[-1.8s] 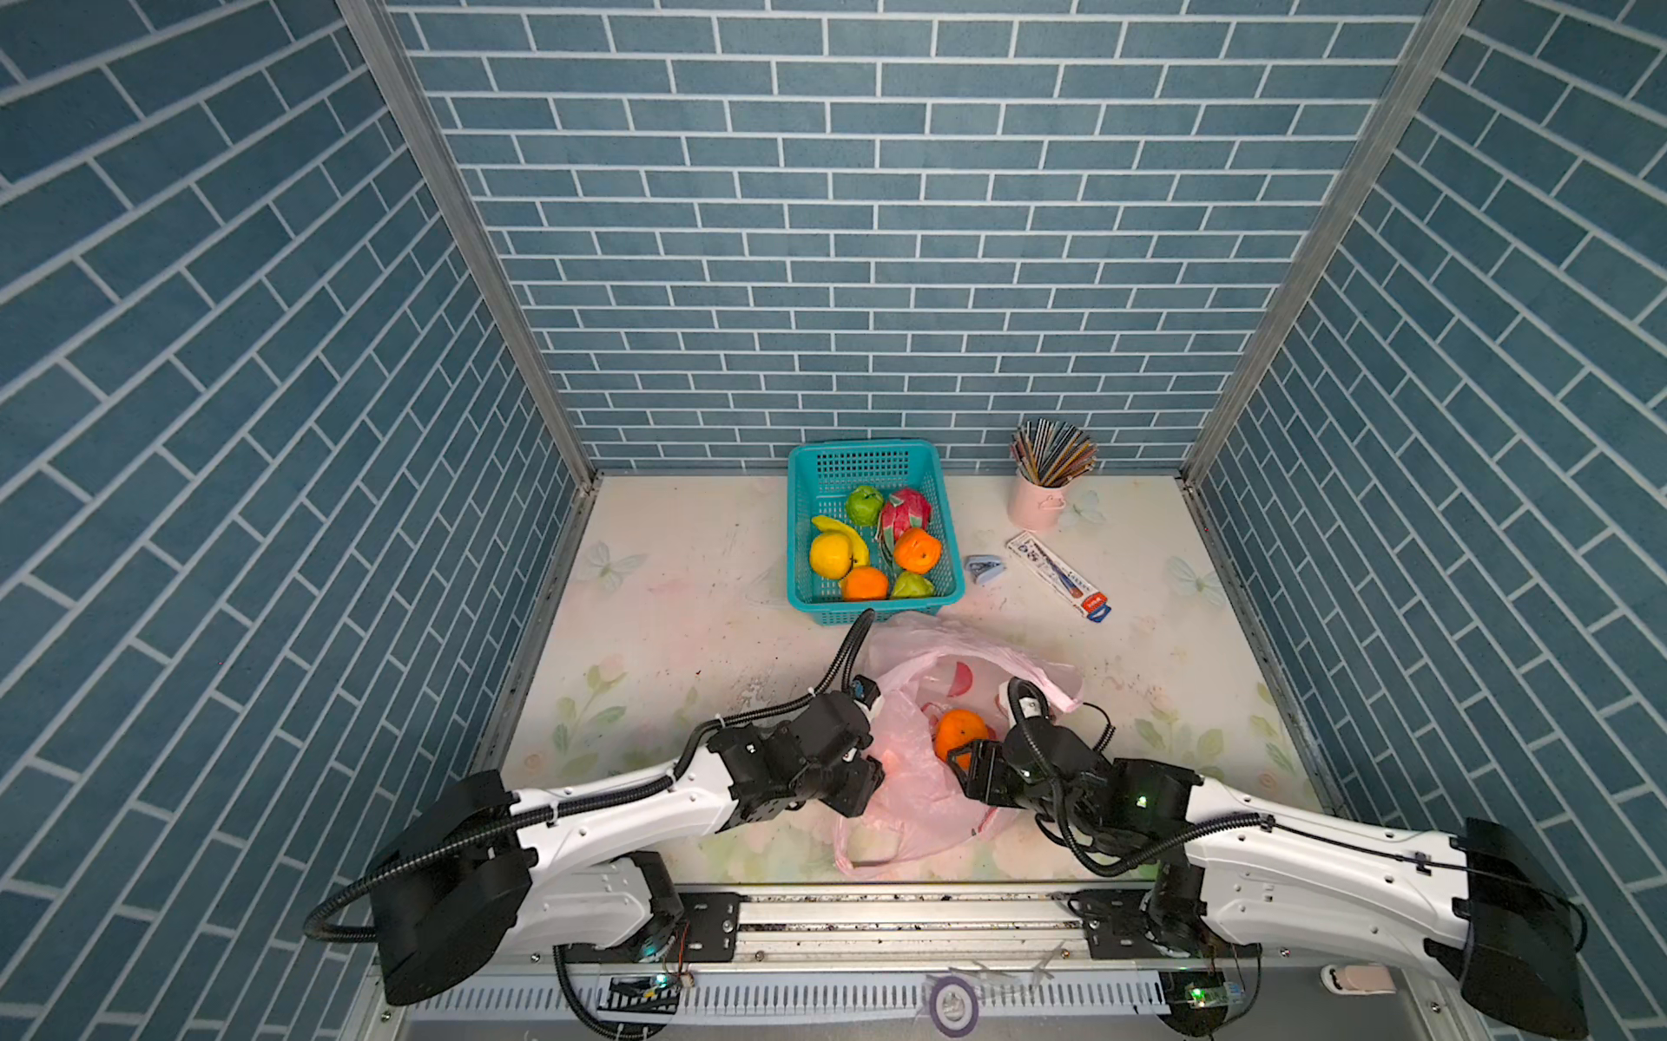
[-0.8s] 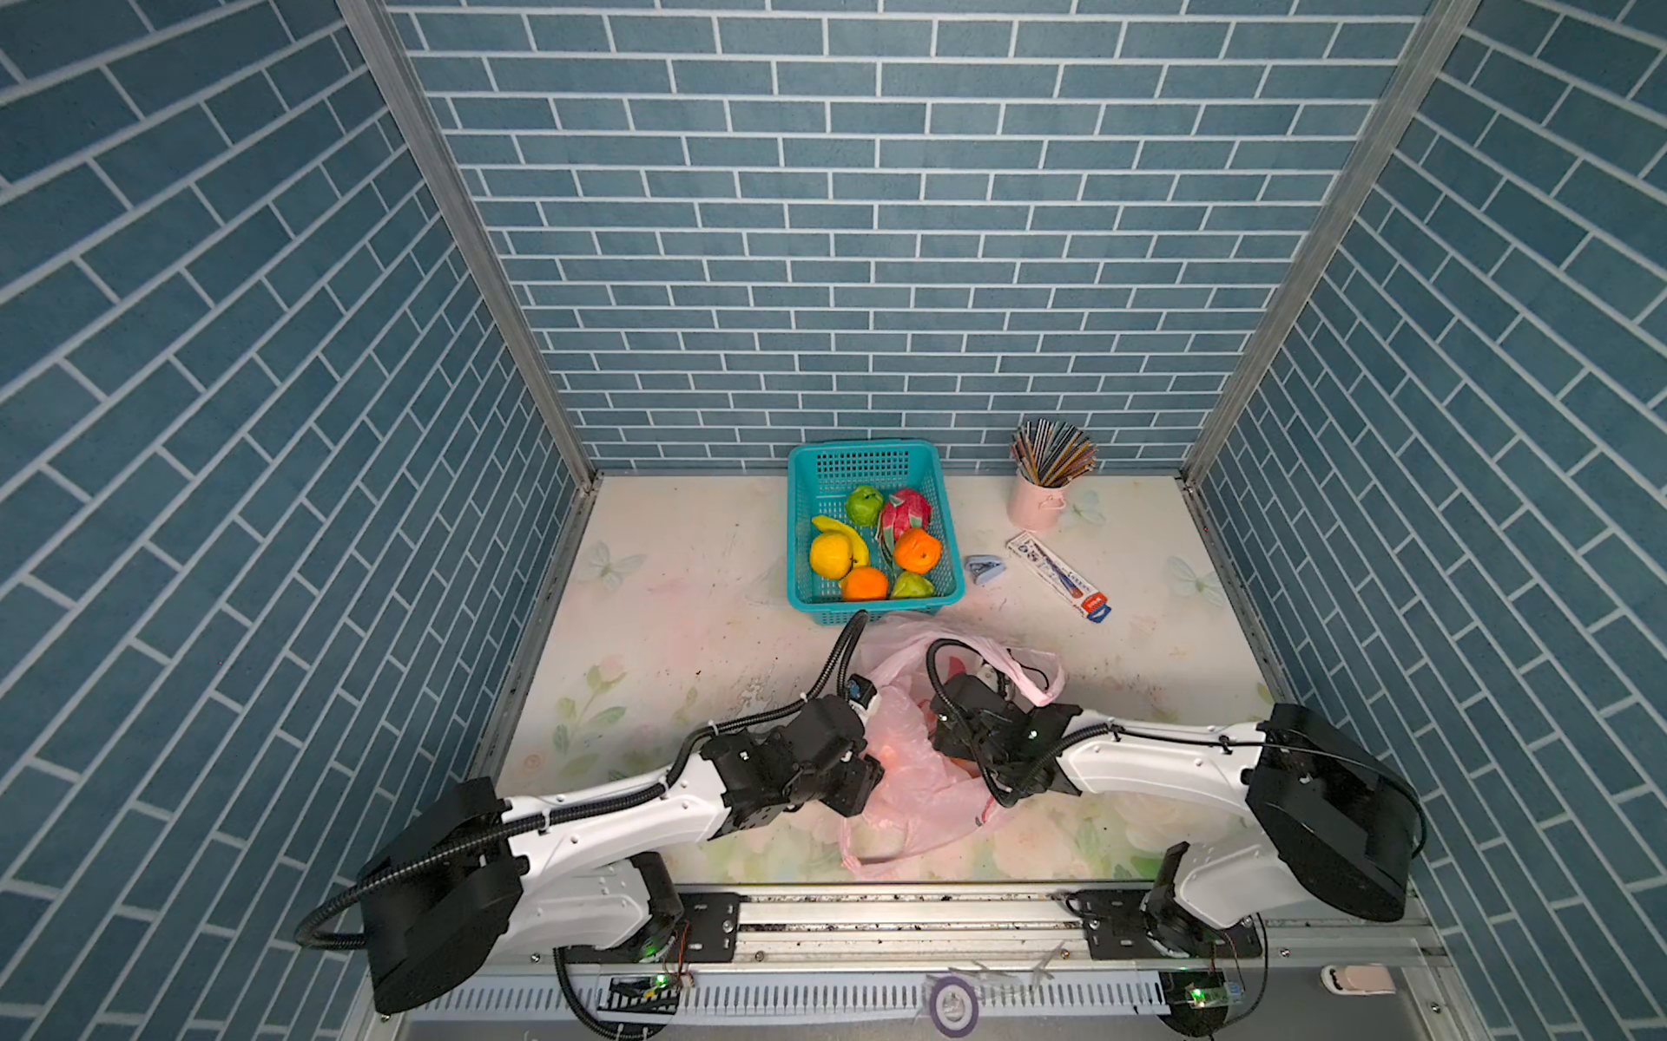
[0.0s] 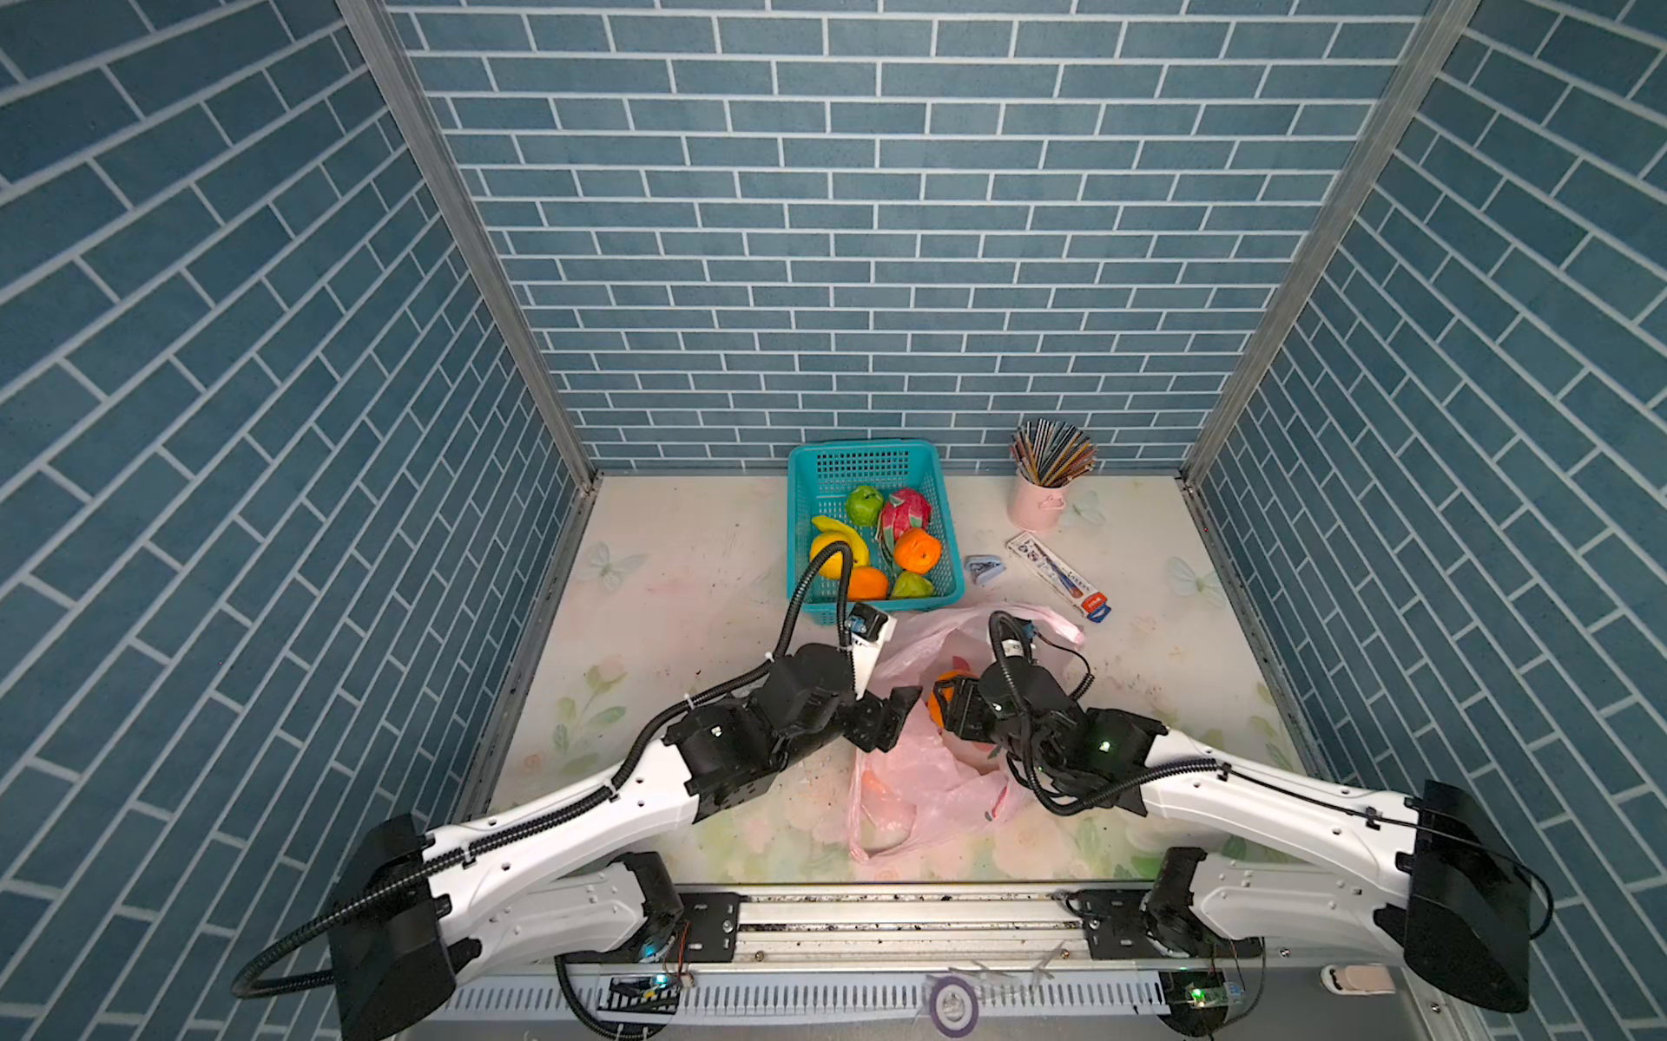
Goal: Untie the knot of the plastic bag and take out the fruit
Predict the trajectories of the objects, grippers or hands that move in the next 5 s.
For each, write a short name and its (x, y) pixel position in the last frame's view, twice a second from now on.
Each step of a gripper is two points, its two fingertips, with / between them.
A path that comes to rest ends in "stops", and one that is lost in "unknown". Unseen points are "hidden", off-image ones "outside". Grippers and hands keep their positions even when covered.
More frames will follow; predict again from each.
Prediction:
orange: (953, 703) (946, 699) (932, 663) (918, 593) (916, 550) (910, 553) (906, 559) (884, 520) (860, 472) hidden hidden
robot's left gripper: (870, 660)/(920, 691) (891, 602)/(940, 631) (848, 566)/(900, 594) (825, 586)/(874, 631) (854, 546)/(899, 615) (904, 516)/(935, 593) (919, 530)/(935, 582) (888, 486)/(915, 531) (845, 435)/(879, 464) (826, 434)/(859, 450) (824, 477)/(853, 491)
robot's right gripper: (937, 687)/(972, 693) (930, 696)/(962, 694) (914, 651)/(945, 644) (897, 586)/(926, 580) (902, 533)/(928, 529) (888, 553)/(911, 547) (887, 555)/(910, 547) (922, 546)/(959, 535) (942, 539)/(981, 531) stops

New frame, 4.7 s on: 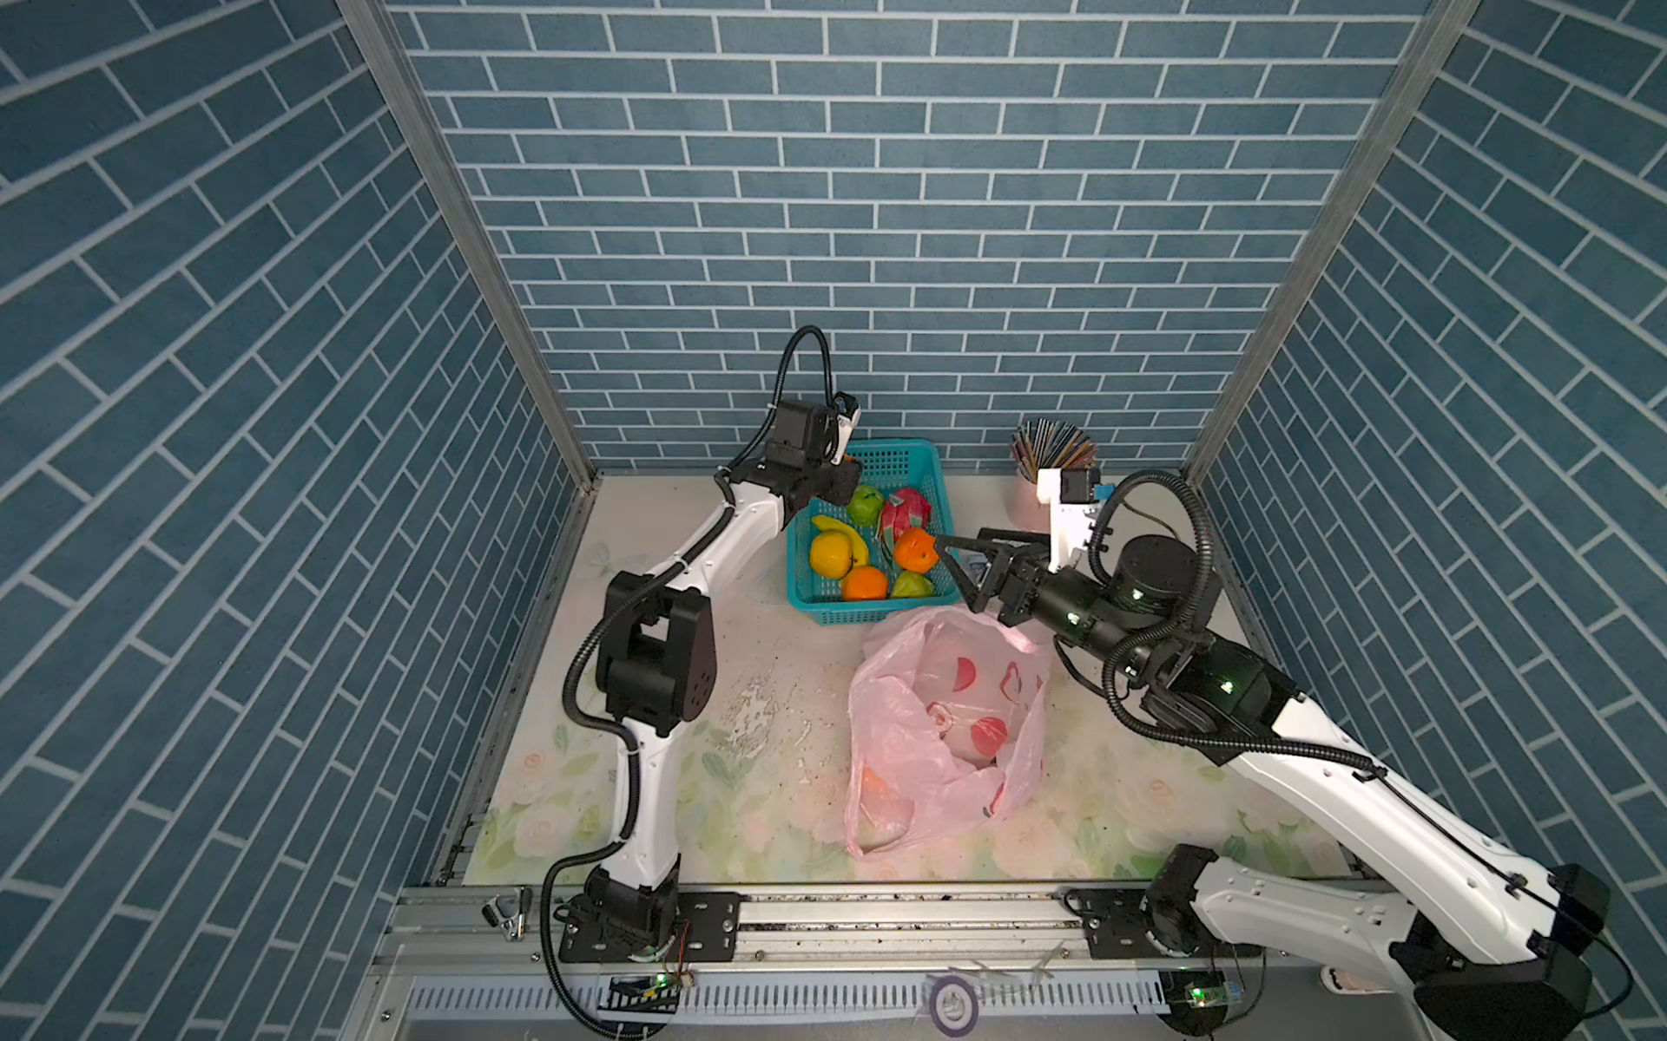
robot's left gripper: (827, 457)/(858, 471) (821, 487)/(849, 500) (821, 491)/(857, 511) (816, 463)/(859, 486) (804, 426)/(856, 448) (811, 513)/(866, 546) (844, 676)/(896, 711) (858, 740)/(900, 764) (849, 784)/(859, 789) (829, 798)/(830, 799) (827, 774)/(828, 775)
robot's right gripper: (938, 541)/(978, 534) (936, 542)/(977, 534) (931, 544)/(973, 538) (931, 544)/(973, 538) (939, 544)/(978, 539) (954, 588)/(979, 573) (859, 743)/(879, 701) (899, 789)/(923, 760) (940, 734)/(970, 721) (936, 731)/(966, 722) (892, 759)/(915, 749)

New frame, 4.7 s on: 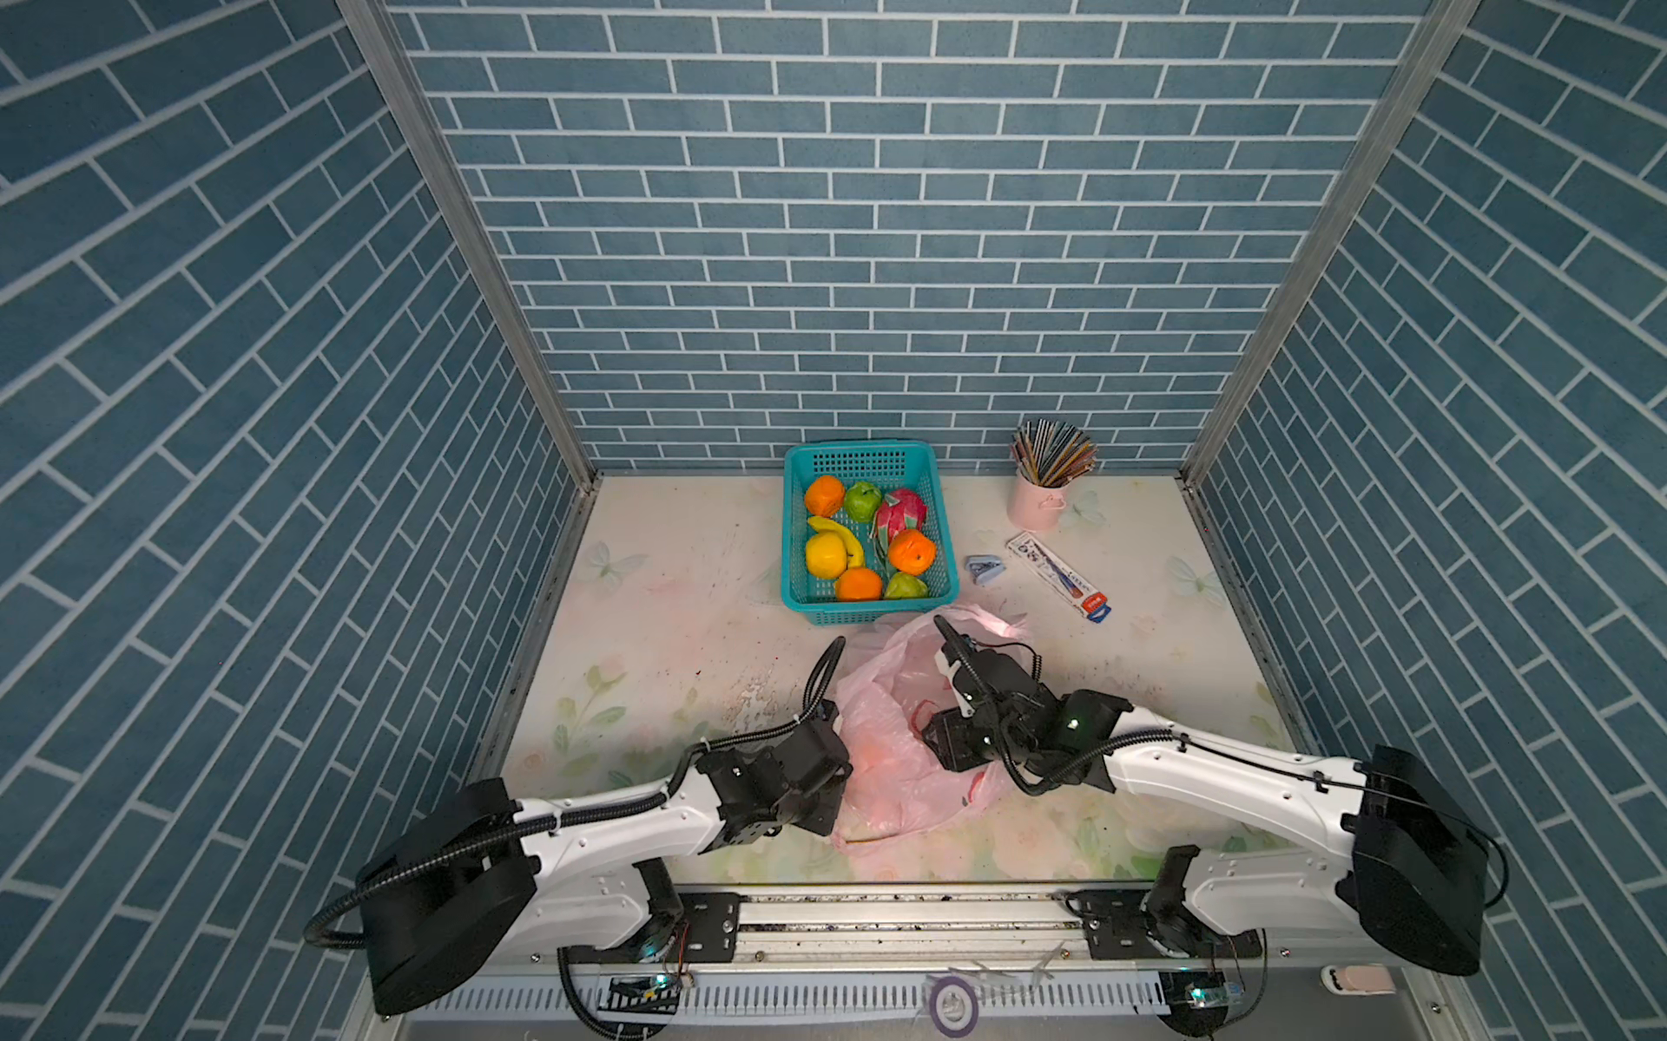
orange: hidden hidden (893, 765) (903, 754) (901, 752) hidden hidden hidden (943, 716) stops
robot's left gripper: (827, 793)/(828, 793) (831, 765)/(834, 766) (836, 748)/(839, 750) (840, 744)/(843, 745) (847, 737)/(850, 738) (849, 737)/(852, 738) (846, 734)/(849, 735) (833, 728)/(850, 737) (845, 654)/(888, 675) (893, 686)/(926, 709) (900, 692)/(901, 693)
robot's right gripper: (924, 736)/(952, 727) (874, 782)/(894, 771) (875, 756)/(900, 741) (909, 741)/(931, 732) (876, 753)/(908, 736) (874, 744)/(909, 728) (890, 724)/(912, 714) (917, 707)/(940, 699) stops

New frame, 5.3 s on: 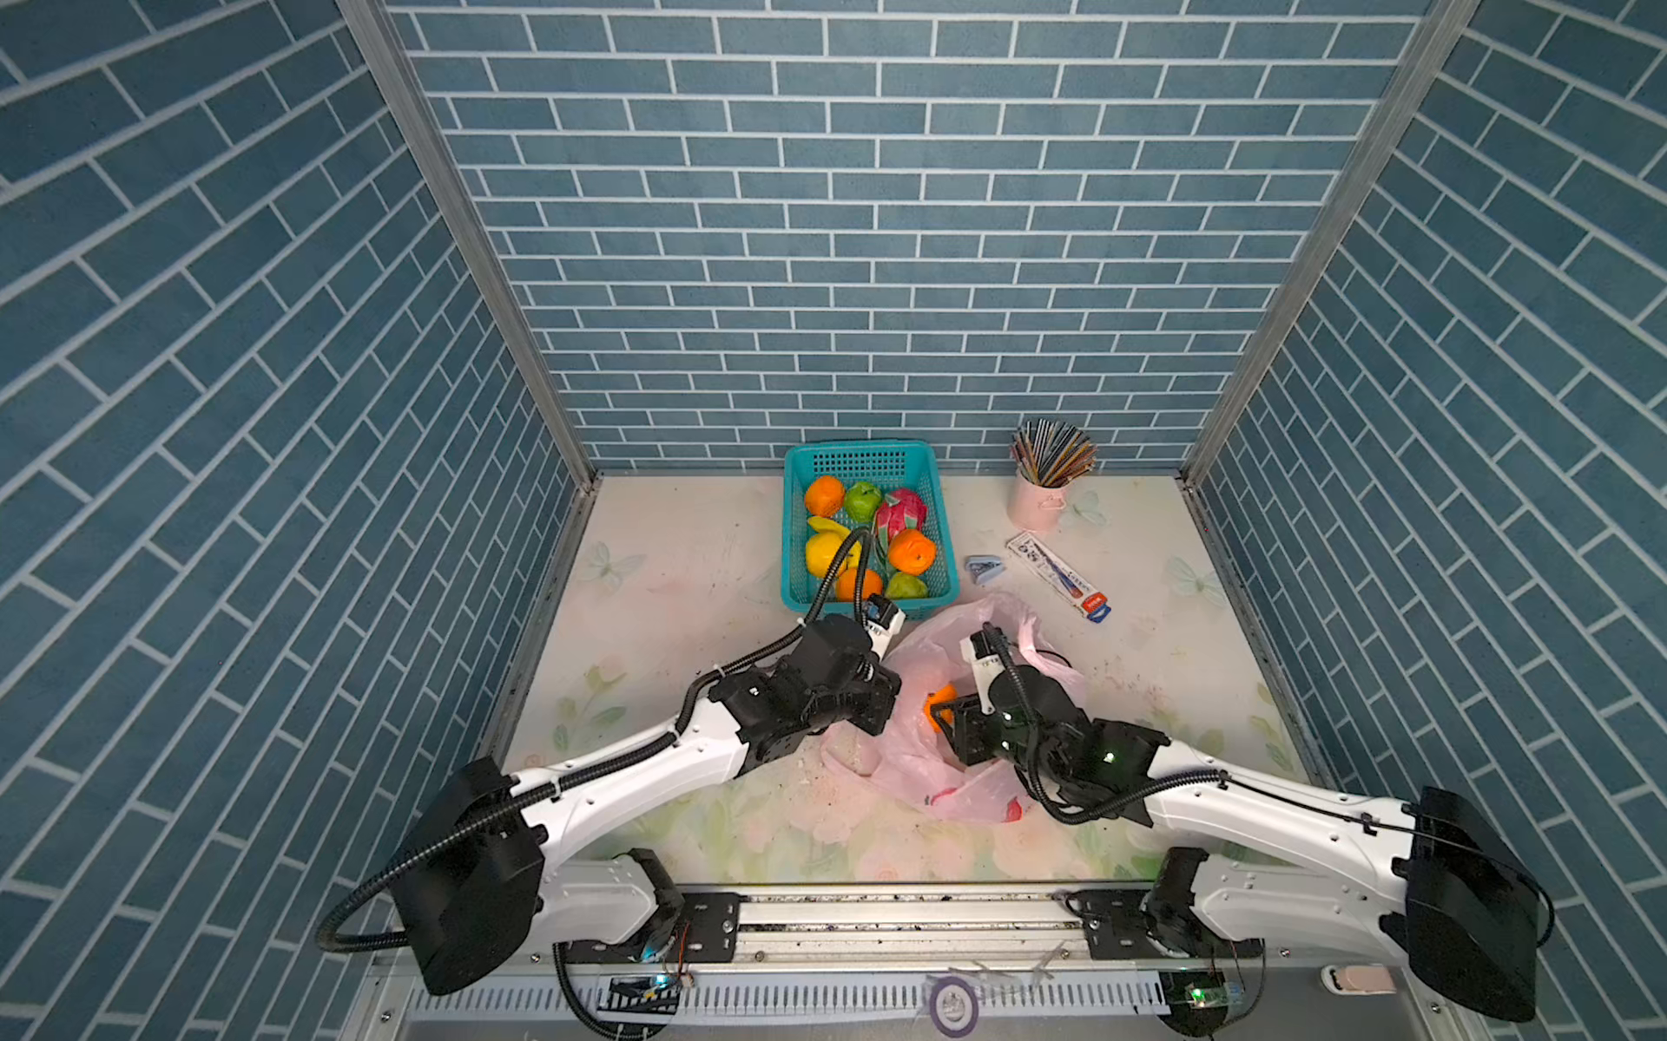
pink plastic bag: (959, 710) (974, 718) (981, 721) (978, 719) (986, 724) (995, 730) (1011, 742) (1023, 745) stops
orange: (943, 708) (966, 716) (963, 715) (956, 708) (959, 687) (960, 668) (948, 661) (920, 630) (878, 576) (869, 562) (867, 560)
robot's left gripper: (895, 679)/(897, 680) (888, 663)/(926, 685) (901, 690)/(938, 715) (903, 689)/(906, 691) (894, 676)/(904, 682) (878, 657)/(922, 679) (903, 640)/(939, 641) (927, 630)/(941, 628) (865, 562)/(882, 561) (854, 537)/(874, 536) (857, 543)/(876, 541)
robot's right gripper: (933, 709)/(955, 704) (955, 715)/(976, 711) (956, 714)/(977, 710) (961, 717)/(982, 713) (973, 711)/(991, 707) (976, 674)/(991, 672) (965, 671)/(978, 668) (952, 665)/(963, 660) (930, 651)/(947, 637) (970, 526)/(996, 511) (1086, 485)/(1124, 503)

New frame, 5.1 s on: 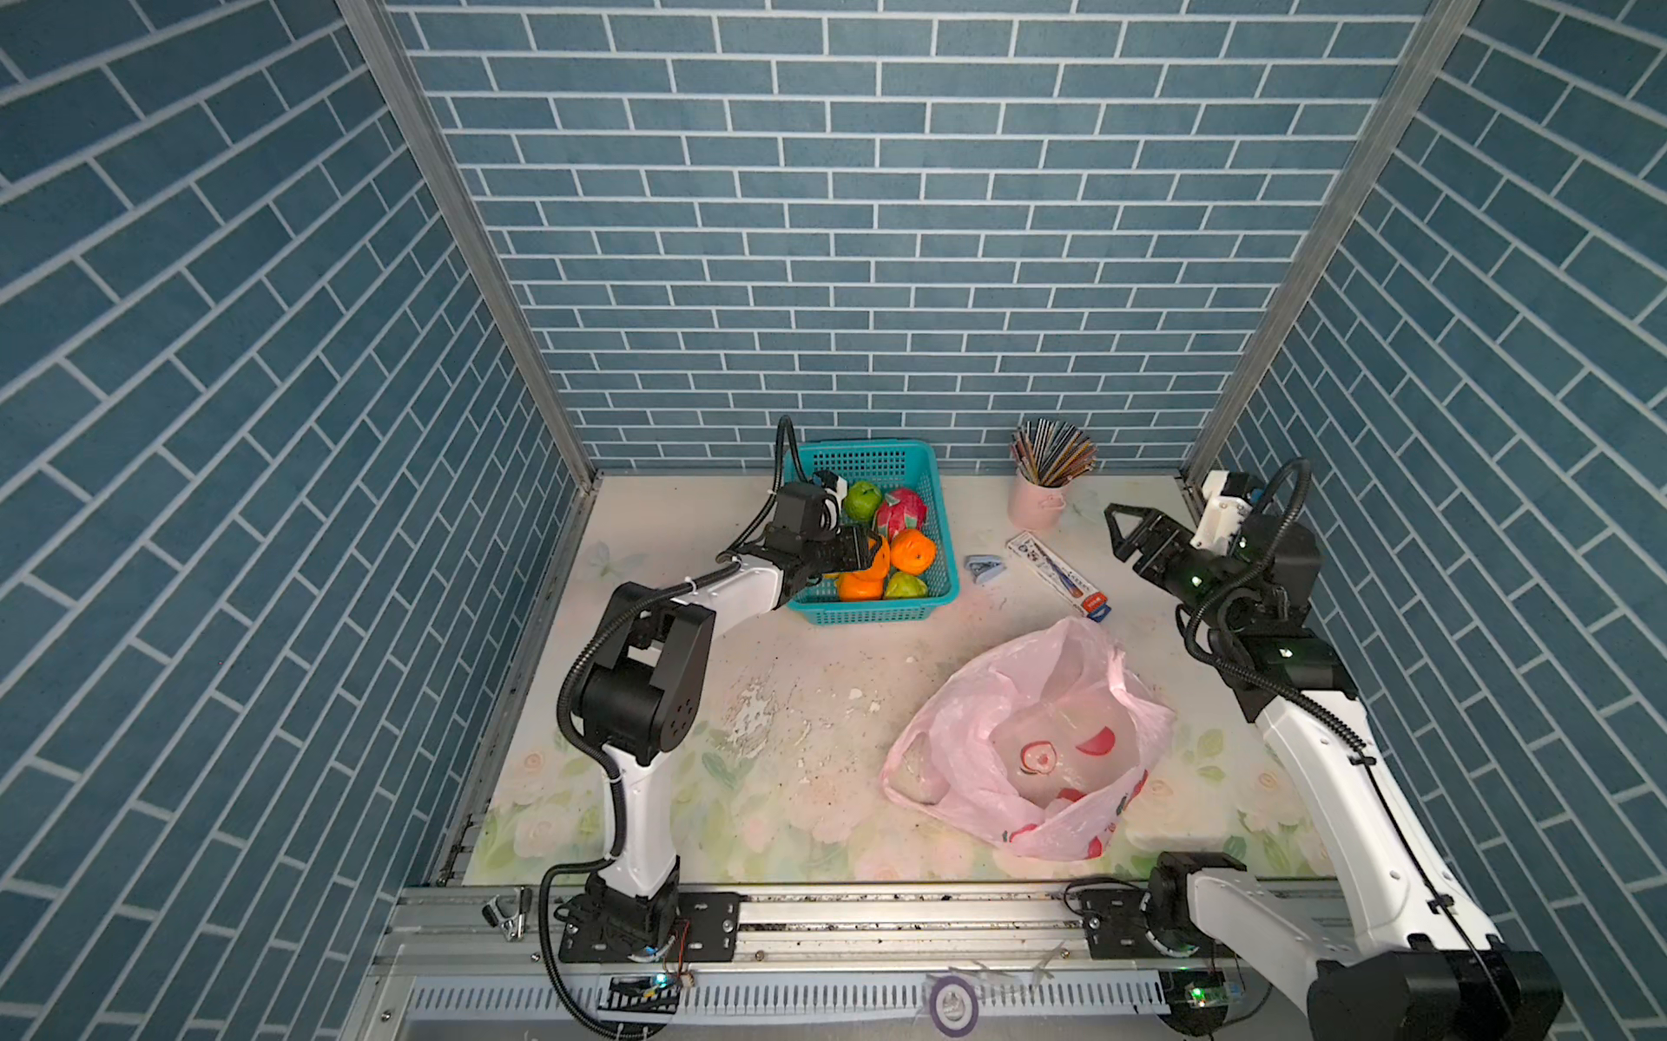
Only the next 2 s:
robot's left gripper: (853, 543)/(878, 541) (823, 541)/(869, 541) (726, 574)/(783, 578) (656, 625)/(713, 624) (664, 608)/(720, 609)
robot's right gripper: (1106, 508)/(1144, 531) (1125, 586)/(1169, 615) (1126, 601)/(1177, 617) (1106, 625)/(1169, 634) (1108, 610)/(1171, 616)

